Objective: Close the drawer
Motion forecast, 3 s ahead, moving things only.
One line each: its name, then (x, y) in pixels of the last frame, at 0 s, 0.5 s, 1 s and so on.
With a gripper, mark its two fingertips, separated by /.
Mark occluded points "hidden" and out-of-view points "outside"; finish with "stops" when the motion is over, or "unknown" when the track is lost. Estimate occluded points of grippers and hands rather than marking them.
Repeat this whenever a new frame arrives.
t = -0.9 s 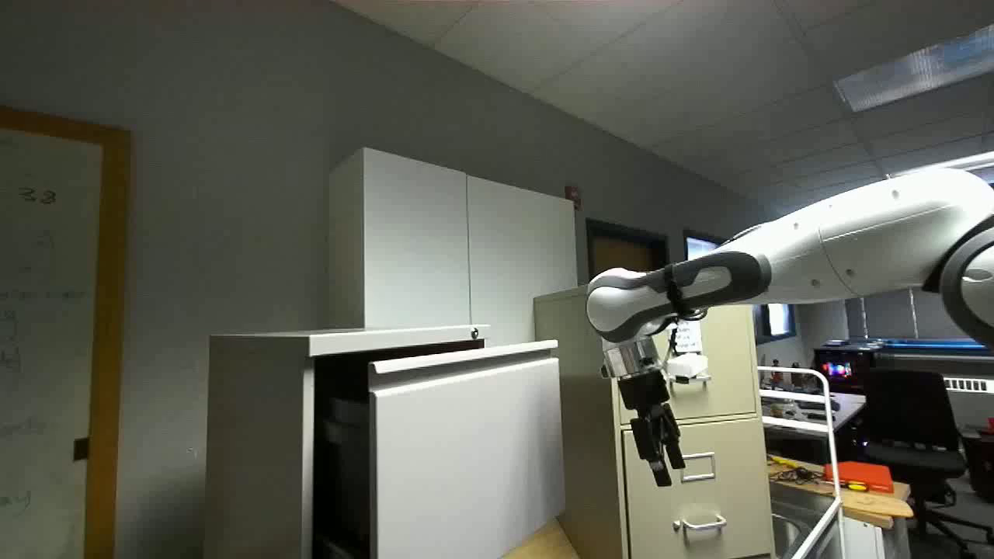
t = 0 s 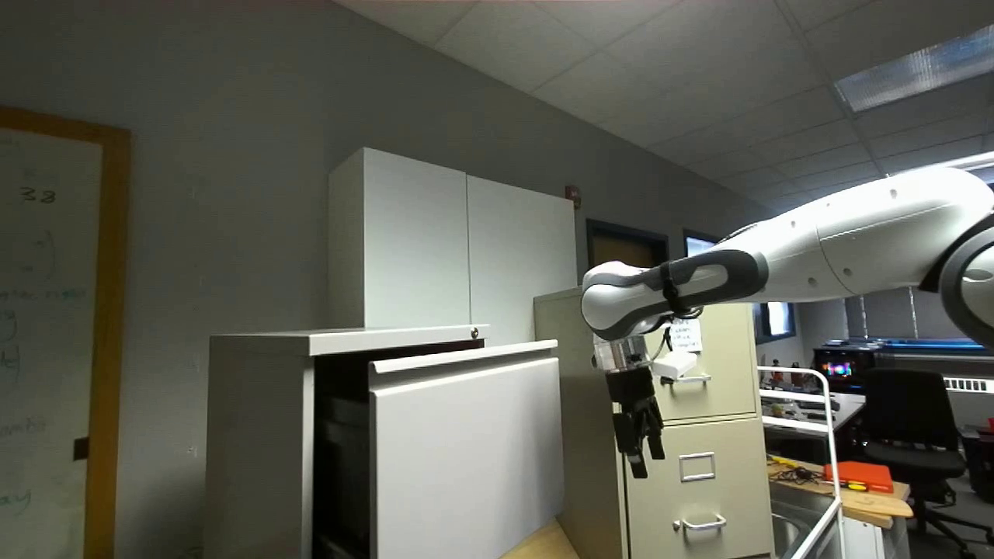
grey cabinet drawer: (450, 453) (450, 453) (449, 453) (440, 450) (432, 448) (420, 446) (410, 444)
gripper: (659, 458)/(643, 476) (606, 429)/(590, 439) (556, 399)/(556, 399) (534, 370)/(533, 370) (519, 355)/(519, 354) (505, 357)/(505, 356) (482, 356)/(482, 356)

